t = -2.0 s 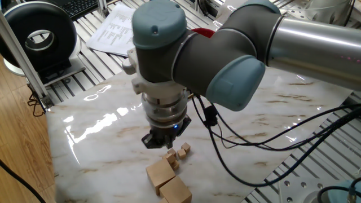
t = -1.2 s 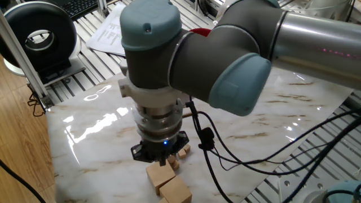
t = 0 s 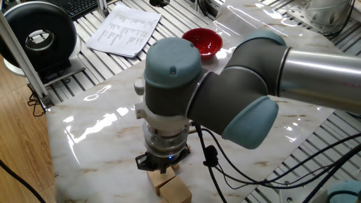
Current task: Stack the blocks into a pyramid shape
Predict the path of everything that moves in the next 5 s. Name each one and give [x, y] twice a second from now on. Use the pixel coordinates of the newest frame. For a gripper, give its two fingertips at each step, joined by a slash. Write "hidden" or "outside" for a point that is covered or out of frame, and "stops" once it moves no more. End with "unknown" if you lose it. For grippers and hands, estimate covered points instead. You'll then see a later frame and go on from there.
large wooden cube: [161, 176] [161, 176] [161, 176] [161, 176] [162, 176] [161, 176] [161, 176] [162, 176] [162, 178] [158, 178] [152, 177]
gripper: [159, 170]/[167, 167] [154, 174]/[176, 166] [156, 180]/[185, 164] [154, 176]/[182, 160] [149, 175]/[178, 161] [146, 175]/[171, 164] [148, 174]/[173, 163] [151, 173]/[174, 162] [151, 173]/[169, 165] [158, 171]/[160, 170] [148, 171]/[149, 171]

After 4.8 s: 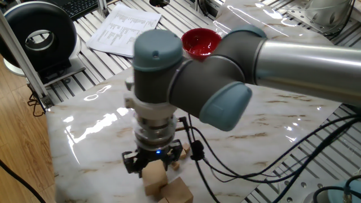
large wooden cube: [155, 178] [147, 175] [152, 158] [152, 142] [153, 136] [148, 138] [141, 142] [138, 147] [138, 141] [143, 124] [146, 113]
gripper: [154, 171]/[154, 171] [146, 170]/[146, 169] [149, 151]/[149, 151] [147, 140]/[147, 139] [150, 134]/[150, 134] [146, 136]/[145, 136] [136, 139]/[136, 139] [134, 145]/[134, 145] [135, 138]/[135, 138] [139, 123]/[139, 122] [143, 112]/[142, 112]

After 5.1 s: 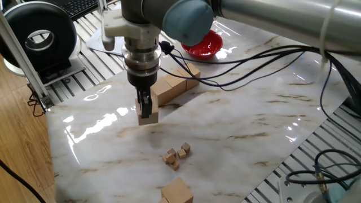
large wooden cube: [147, 111] [146, 107] [140, 106] [136, 107] [142, 94] [159, 76] [161, 71] [159, 68] [158, 65] [166, 60] [180, 52]
gripper: [143, 110]/[143, 110] [142, 108]/[142, 108] [137, 105]/[137, 105] [133, 105]/[133, 104] [137, 91]/[137, 91] [153, 74]/[153, 73] [166, 69]/[166, 69] [162, 66]/[162, 66] [155, 62]/[155, 62] [159, 60]/[159, 60] [177, 49]/[177, 49]

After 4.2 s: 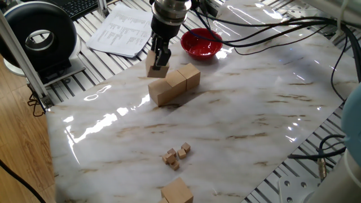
large wooden cube: [157, 64] [171, 57] [186, 49] [191, 47] [188, 53] [188, 61] [188, 65] [186, 65] [183, 67] [183, 68] [186, 69]
gripper: [153, 63]/[153, 63] [163, 57]/[163, 57] [182, 47]/[182, 47] [188, 46]/[187, 46] [185, 53]/[185, 53] [185, 60]/[185, 60] [187, 64]/[187, 64] [184, 64]/[183, 64] [180, 65]/[180, 65] [180, 67]/[180, 67] [182, 69]/[182, 69]

